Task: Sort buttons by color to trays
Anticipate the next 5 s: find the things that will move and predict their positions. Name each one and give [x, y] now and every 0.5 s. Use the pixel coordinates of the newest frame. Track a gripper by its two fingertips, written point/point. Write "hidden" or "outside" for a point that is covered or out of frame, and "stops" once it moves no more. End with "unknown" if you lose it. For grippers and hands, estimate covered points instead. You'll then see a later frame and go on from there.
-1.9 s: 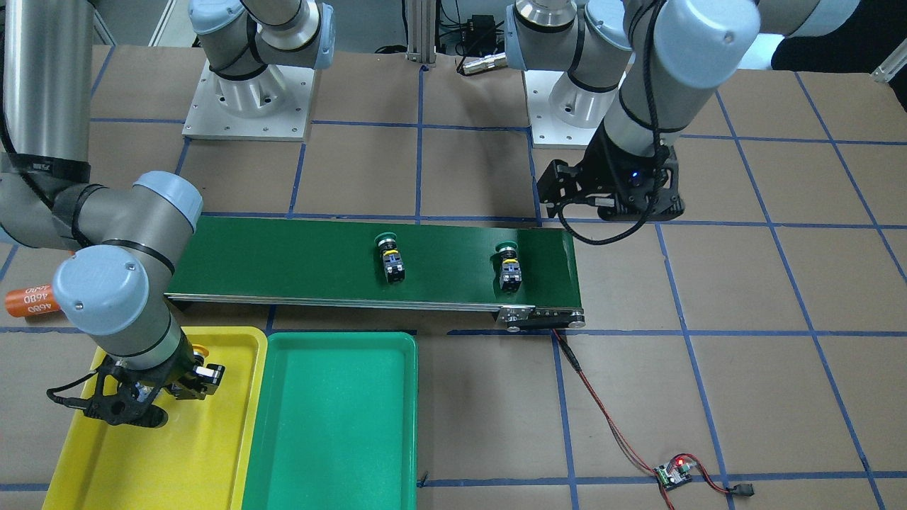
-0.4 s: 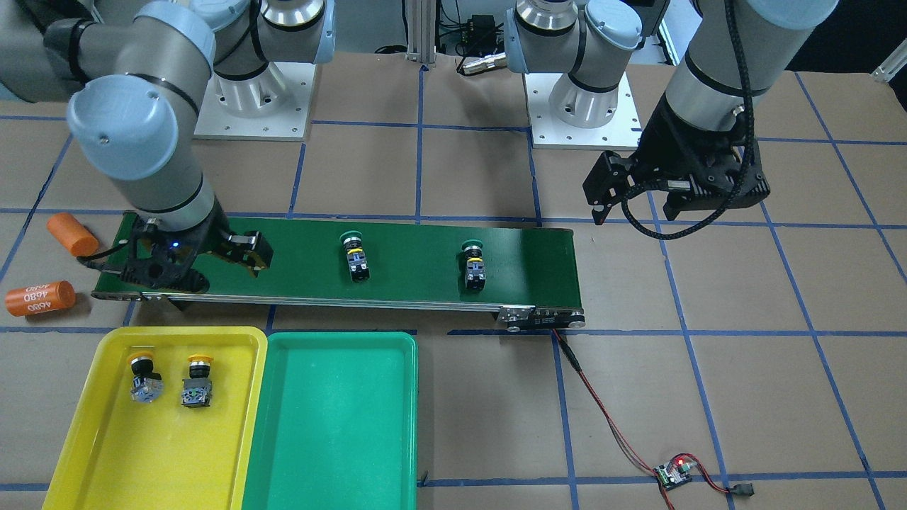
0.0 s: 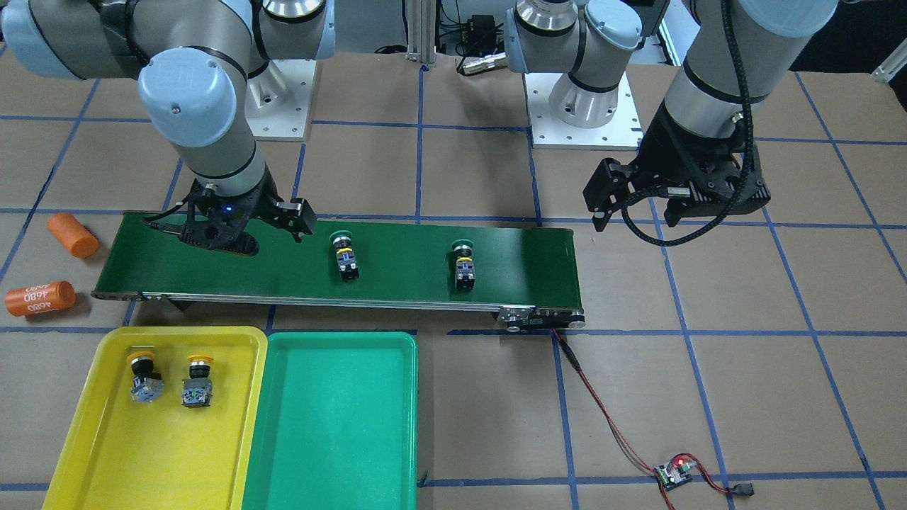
green-capped push button: [344, 255] [333, 255] [319, 258] [305, 261] [290, 272] [274, 300] hidden hidden hidden [295, 395] [295, 395]
green-capped push button: [463, 265] [452, 265] [440, 264] [428, 263] [416, 262] [404, 262] [393, 261] [380, 261] [367, 261] [353, 261] [340, 260]
robot's left gripper: [663, 223]/[599, 227] [664, 218]/[599, 222] [662, 222]/[597, 226] [667, 222]/[602, 226] [669, 218]/[603, 223] [668, 217]/[603, 222] [669, 217]/[603, 222] [670, 216]/[605, 221] [670, 215]/[605, 220] [678, 217]/[613, 222] [681, 215]/[616, 222]
robot's right gripper: [296, 238]/[240, 228] [330, 235]/[276, 228] [336, 253]/[284, 247] [331, 263]/[289, 258] [304, 271]/[285, 269] [288, 317]/[267, 314] [299, 378]/[278, 375] [304, 393]/[283, 391] [310, 390]/[252, 386] [282, 352]/[220, 344] [276, 267]/[214, 257]

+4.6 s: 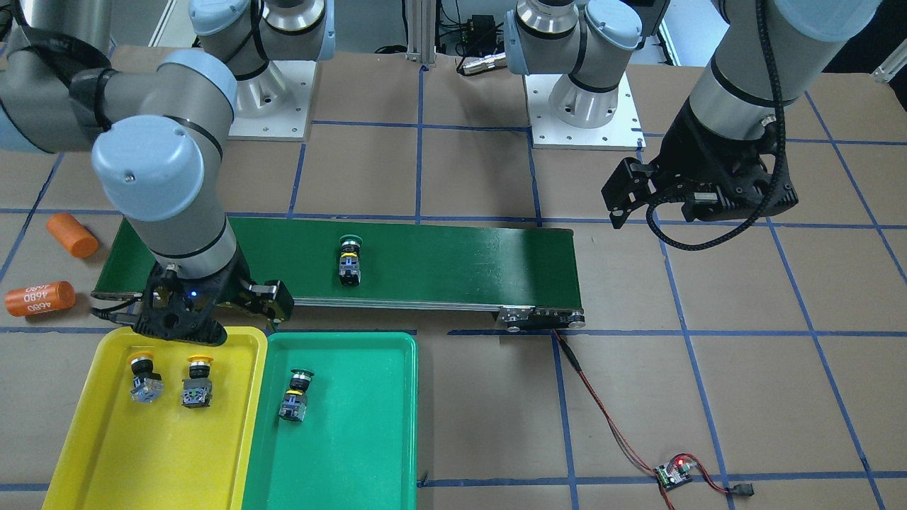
green-capped push button: [350, 261] [337, 260] [324, 260] [311, 260] [300, 263] [290, 267] [282, 281] [282, 333] [296, 372] [324, 399] [347, 421]
robot's right gripper: [277, 333]/[214, 325] [281, 251]/[220, 240] [300, 230]/[245, 220] [316, 244]/[264, 236] [323, 256]/[273, 248] [309, 260]/[288, 255] [293, 274]/[275, 270] [288, 324]/[268, 319] [318, 384]/[297, 381] [346, 403]/[325, 401] [361, 401]/[305, 396]

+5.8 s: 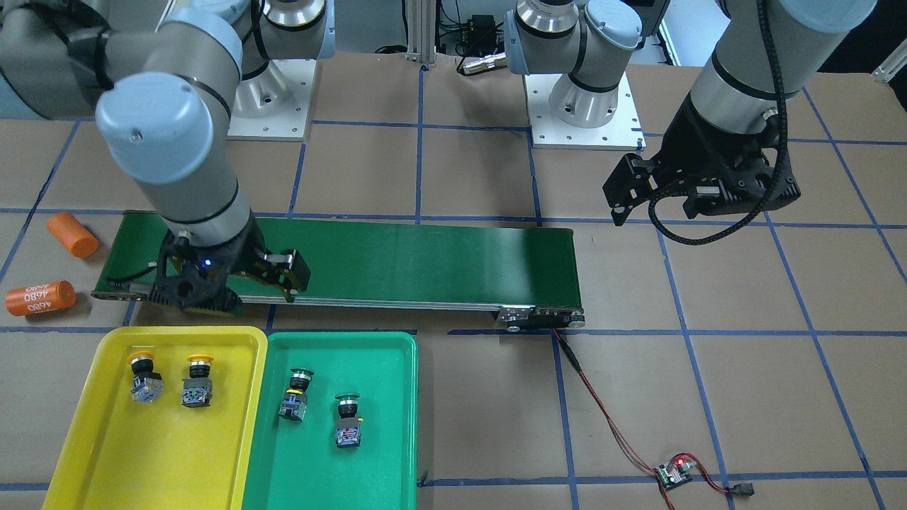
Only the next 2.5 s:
robot's right gripper: [289, 285]/[225, 277] [267, 152]/[200, 141] [253, 133]/[188, 120] stops

